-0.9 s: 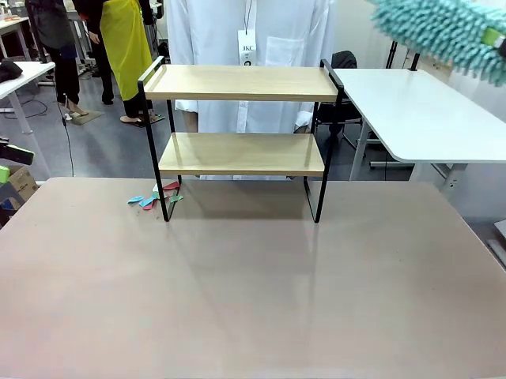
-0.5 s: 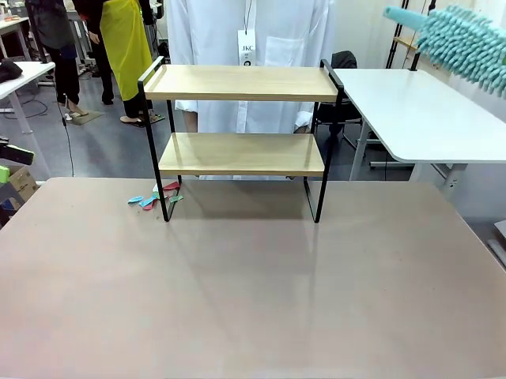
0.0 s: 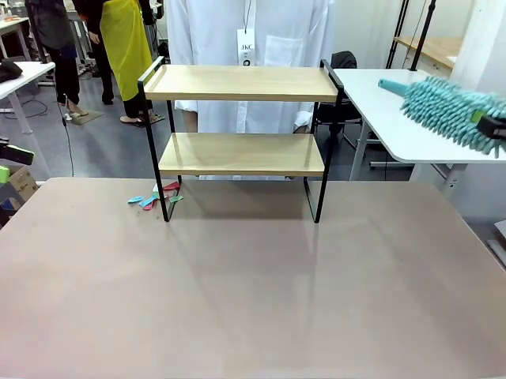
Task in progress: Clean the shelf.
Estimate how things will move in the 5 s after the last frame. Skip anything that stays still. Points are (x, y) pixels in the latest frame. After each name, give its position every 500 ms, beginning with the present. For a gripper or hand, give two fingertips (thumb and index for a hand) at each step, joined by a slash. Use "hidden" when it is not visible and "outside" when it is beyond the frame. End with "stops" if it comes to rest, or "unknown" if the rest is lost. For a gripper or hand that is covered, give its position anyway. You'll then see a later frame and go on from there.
teal microfiber duster: (449, 112) (444, 124) (446, 123) (447, 122) (447, 122) (447, 122) (446, 121) (445, 116) (445, 117) (447, 114) (438, 119)
hand on the right: (293, 153)/(297, 166) (293, 153)/(297, 166) (310, 160)/(315, 173) (327, 167)/(334, 179) (428, 84)/(406, 118) (417, 88)/(396, 111) (417, 88)/(395, 111) (417, 84)/(395, 108) (417, 84)/(395, 108) (418, 83)/(396, 107) (406, 92)/(387, 114)
robot's right gripper: (483, 111)/(478, 111) (470, 129)/(464, 128) (472, 127)/(466, 126) (472, 127)/(466, 127) (472, 127)/(466, 127) (471, 127)/(466, 126) (473, 127)/(465, 126) (496, 116)/(473, 113) outside outside outside

